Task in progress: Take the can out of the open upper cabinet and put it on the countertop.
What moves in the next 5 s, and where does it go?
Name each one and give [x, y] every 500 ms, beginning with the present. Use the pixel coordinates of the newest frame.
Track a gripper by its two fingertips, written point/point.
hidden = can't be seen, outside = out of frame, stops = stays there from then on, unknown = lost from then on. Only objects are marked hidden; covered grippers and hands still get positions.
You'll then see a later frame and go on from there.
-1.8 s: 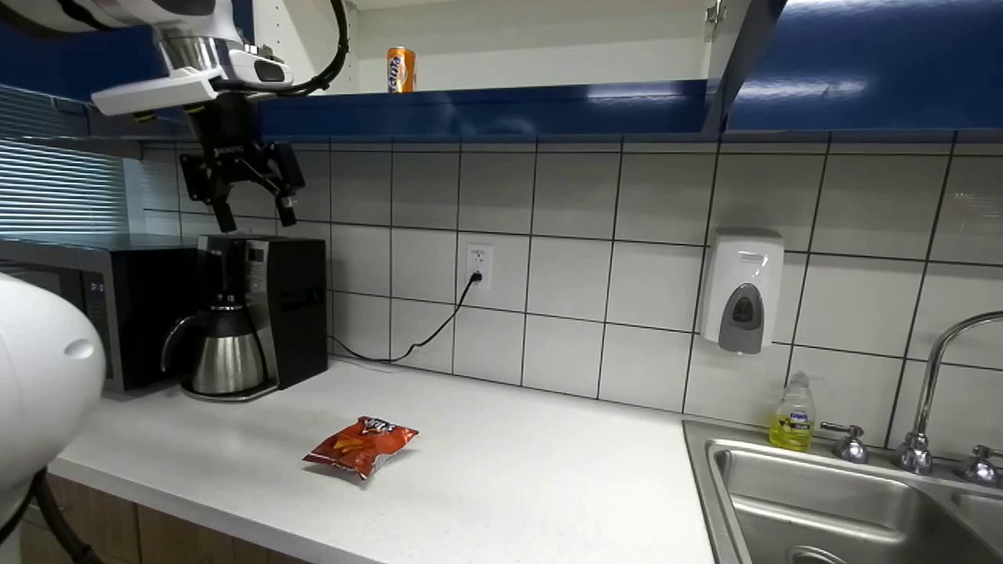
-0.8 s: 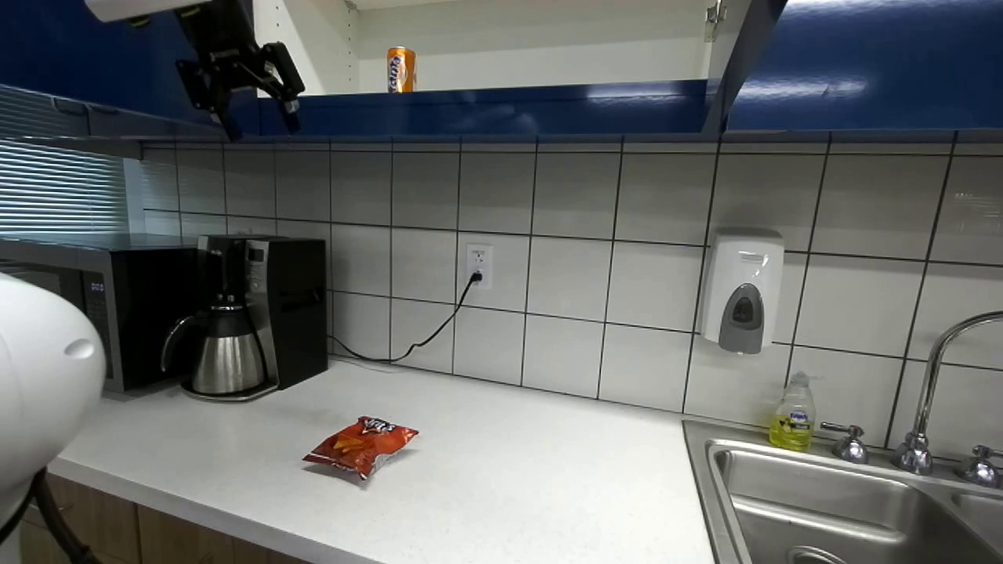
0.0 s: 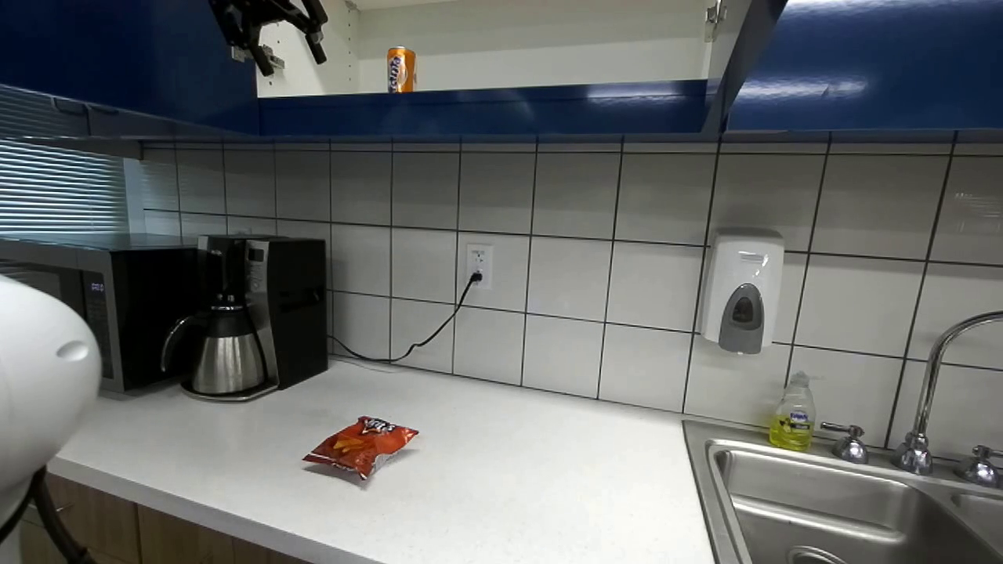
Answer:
gripper: [322, 62]/[273, 75] [346, 51]/[301, 63] [373, 60]/[332, 72] [390, 56]/[351, 67] [402, 60]/[365, 70] [409, 64]/[373, 73] [412, 71]/[376, 79] [410, 72]/[376, 81] [415, 77]/[381, 86] [418, 79]/[385, 88] [413, 87]/[391, 92]

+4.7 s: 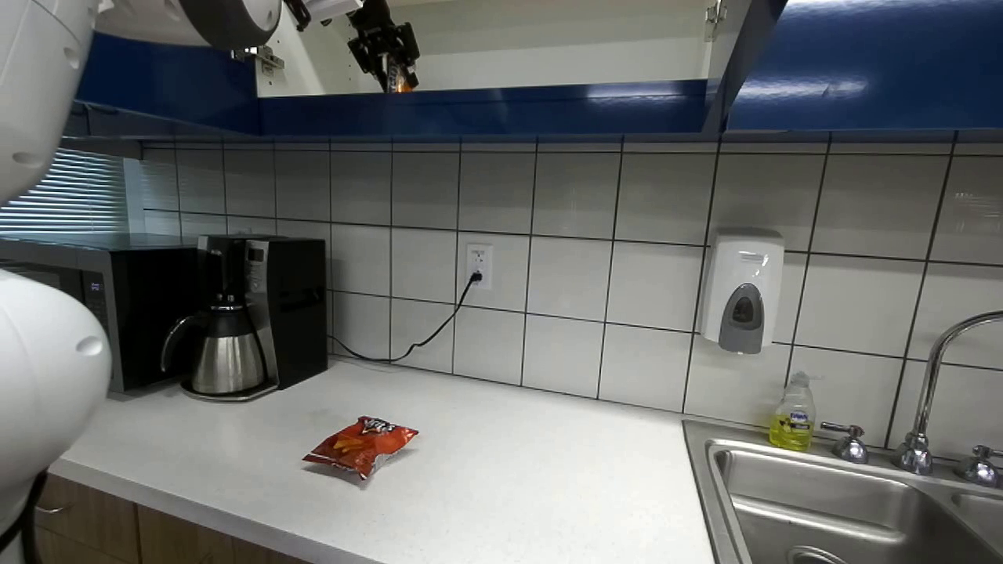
orange Fanta can: [401, 74] [397, 74] [375, 74] [353, 55] [336, 45] [333, 63] [346, 102] [377, 161] [399, 226] [409, 299] [419, 356]
gripper: [415, 85]/[390, 91] [412, 87]/[390, 92] [391, 81]/[368, 85] [373, 56]/[349, 61] [356, 43]/[330, 48] [354, 60]/[327, 67] [357, 93]/[329, 101] [393, 157]/[365, 163] [422, 233]/[393, 235] [428, 310]/[400, 308] [435, 370]/[408, 365]

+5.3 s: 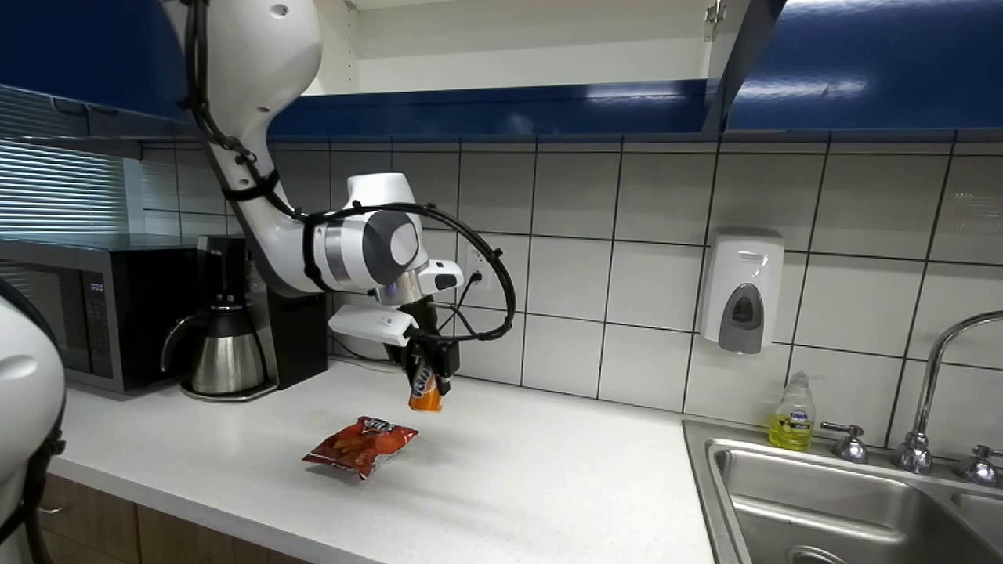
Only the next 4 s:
orange Fanta can: [426, 381] [454, 403] [469, 421] [462, 437] stops
gripper: [444, 390]/[417, 385] [471, 414]/[442, 409] [485, 429]/[456, 424] [475, 447]/[447, 441] [474, 445]/[444, 437] [465, 447]/[424, 435] [434, 421]/[392, 408] [404, 375]/[358, 367] [380, 326]/[330, 324]

